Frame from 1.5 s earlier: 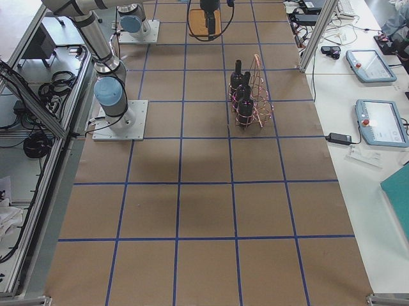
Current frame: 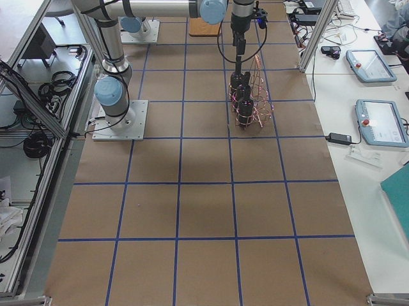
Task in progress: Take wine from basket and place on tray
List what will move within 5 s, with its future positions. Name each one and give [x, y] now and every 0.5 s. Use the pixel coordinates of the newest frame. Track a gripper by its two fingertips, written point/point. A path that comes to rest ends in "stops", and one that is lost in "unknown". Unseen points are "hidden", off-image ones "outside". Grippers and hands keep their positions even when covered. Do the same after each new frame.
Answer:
dark wine bottle: [243, 96] [243, 96] [243, 96] [243, 96] [243, 96] [243, 96] [239, 80] [231, 66] [222, 56] [216, 45] [213, 40]
robot's right gripper: [235, 47]/[238, 59] [247, 62]/[252, 75] [249, 69]/[254, 80] [246, 75]/[250, 84] [246, 76]/[249, 84] [246, 78]/[248, 82] [241, 60]/[243, 65] [226, 38]/[227, 43] [218, 33]/[217, 37] [217, 25]/[216, 29] [213, 22]/[211, 25]

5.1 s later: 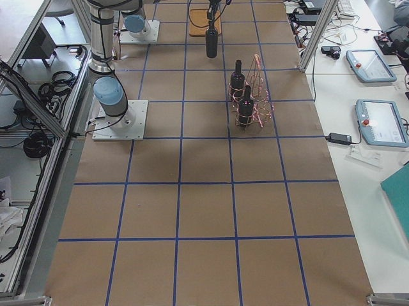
robot's left gripper: outside outside outside outside outside outside/[208, 3] [209, 8]/[206, 16] [209, 16]/[206, 24] [210, 22]/[208, 29] stops
robot's right gripper: [211, 22]/[209, 26] [210, 21]/[207, 26] [217, 14]/[213, 24] [215, 25]/[215, 36] [220, 32]/[222, 44] [224, 31]/[226, 44] stops

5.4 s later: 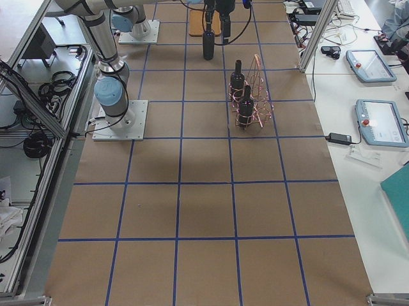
dark wine bottle: [208, 41] [213, 26] [215, 13] [212, 4] [209, 3] [206, 6] stops
robot's left gripper: [210, 25]/[209, 28] [214, 16]/[213, 19] outside outside outside outside stops

